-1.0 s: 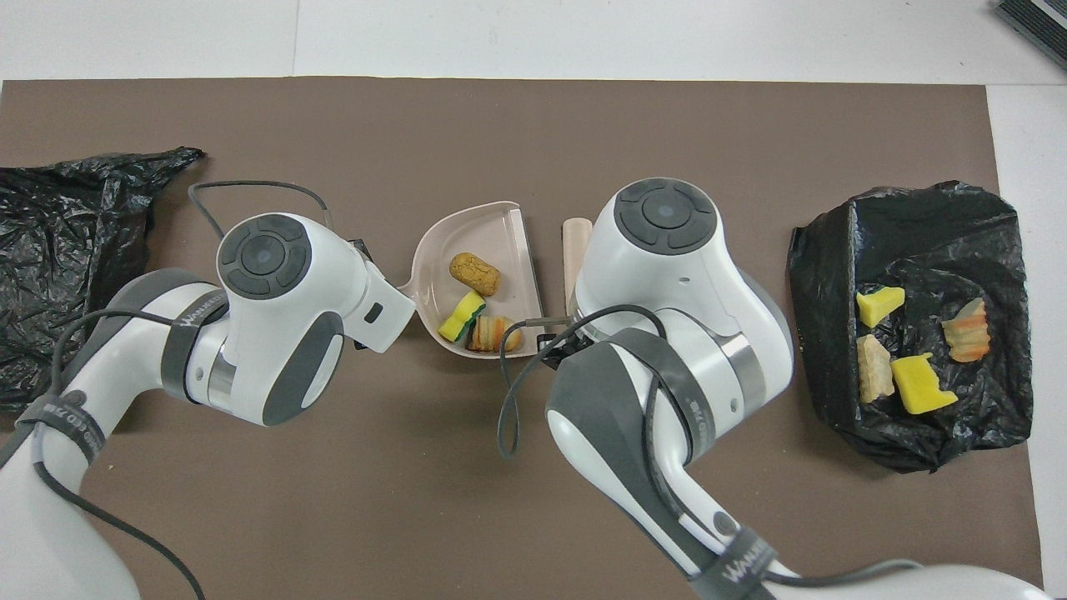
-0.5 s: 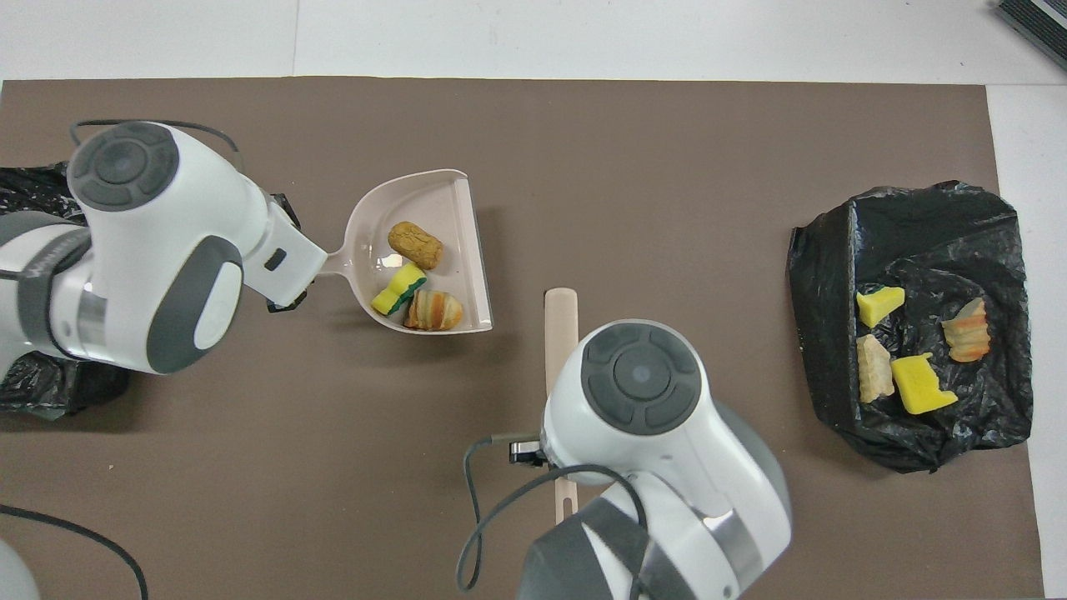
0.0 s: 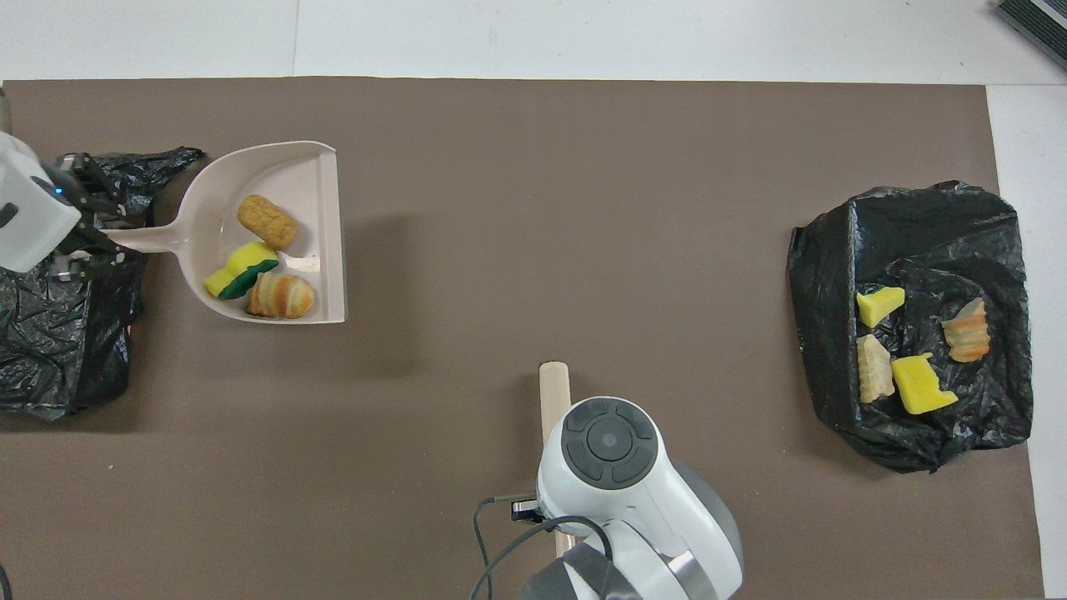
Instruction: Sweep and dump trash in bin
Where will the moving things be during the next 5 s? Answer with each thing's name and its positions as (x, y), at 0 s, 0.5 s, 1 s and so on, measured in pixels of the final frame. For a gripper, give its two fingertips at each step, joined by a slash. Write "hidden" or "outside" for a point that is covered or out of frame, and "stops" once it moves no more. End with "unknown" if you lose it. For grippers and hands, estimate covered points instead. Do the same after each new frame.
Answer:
beige dustpan: (247, 233) (96, 255) (17, 247) (3, 250) hidden hidden hidden (63, 273) (183, 262) (290, 275) (432, 299)
beige hand brush: (560, 478) (530, 483) stops
brown nugget: (267, 220) (122, 242) (6, 242) (2, 252) (35, 240) (40, 237) (40, 237) (40, 237) hidden hidden (40, 237)
yellow and green sponge: (240, 270) (91, 292) (1, 274) hidden hidden hidden hidden hidden hidden hidden (2, 318)
orange striped pastry: (280, 295) (131, 318) (19, 310) (3, 317) (45, 313) (52, 315) (52, 317) (52, 317) (52, 317) hidden (52, 317)
robot's left gripper: (134, 251)/(134, 227) outside outside outside outside outside outside outside (71, 324)/(53, 302) (217, 343)/(193, 332) (414, 371)/(392, 365)
robot's right gripper: (577, 515)/(558, 516) (542, 517)/(524, 518) (544, 516)/(526, 516) (557, 507)/(509, 508) (585, 433)/(517, 429) (661, 360)/(585, 348) (702, 344)/(624, 331) (832, 297)/(747, 291) (996, 285)/(902, 283) (1007, 299)/(915, 294) (1027, 298)/(931, 293)

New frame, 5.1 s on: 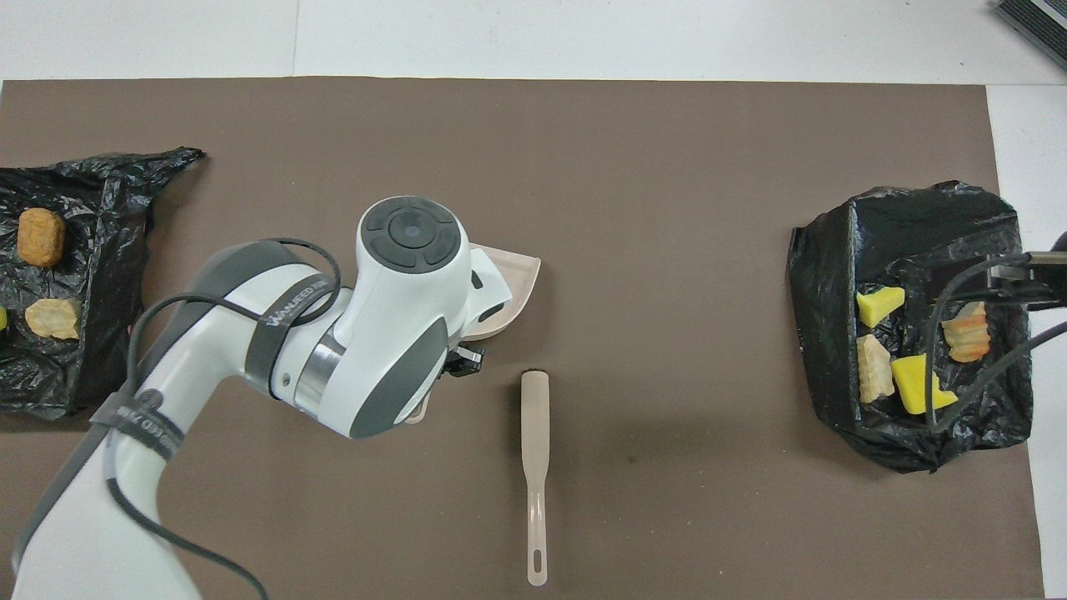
beige dustpan: (460, 307) (512, 280) (523, 263) stops
robot's left gripper: (437, 368)/(415, 362) (517, 336)/(495, 333) (536, 311)/(515, 310) (539, 291)/(474, 291) (431, 248)/(361, 245) (253, 247)/(177, 236) (127, 270)/(45, 263) (114, 255)/(26, 246) (112, 272)/(18, 266) (108, 284)/(14, 279) (110, 287)/(16, 282)
robot's right gripper: (1029, 298)/(933, 293) (1049, 323)/(950, 316) (1047, 324)/(948, 318) (1047, 324)/(948, 318) (1047, 324)/(948, 318) (1047, 324)/(948, 318) (1047, 324)/(949, 318) (1048, 324)/(949, 318) (1050, 321)/(952, 320) stops

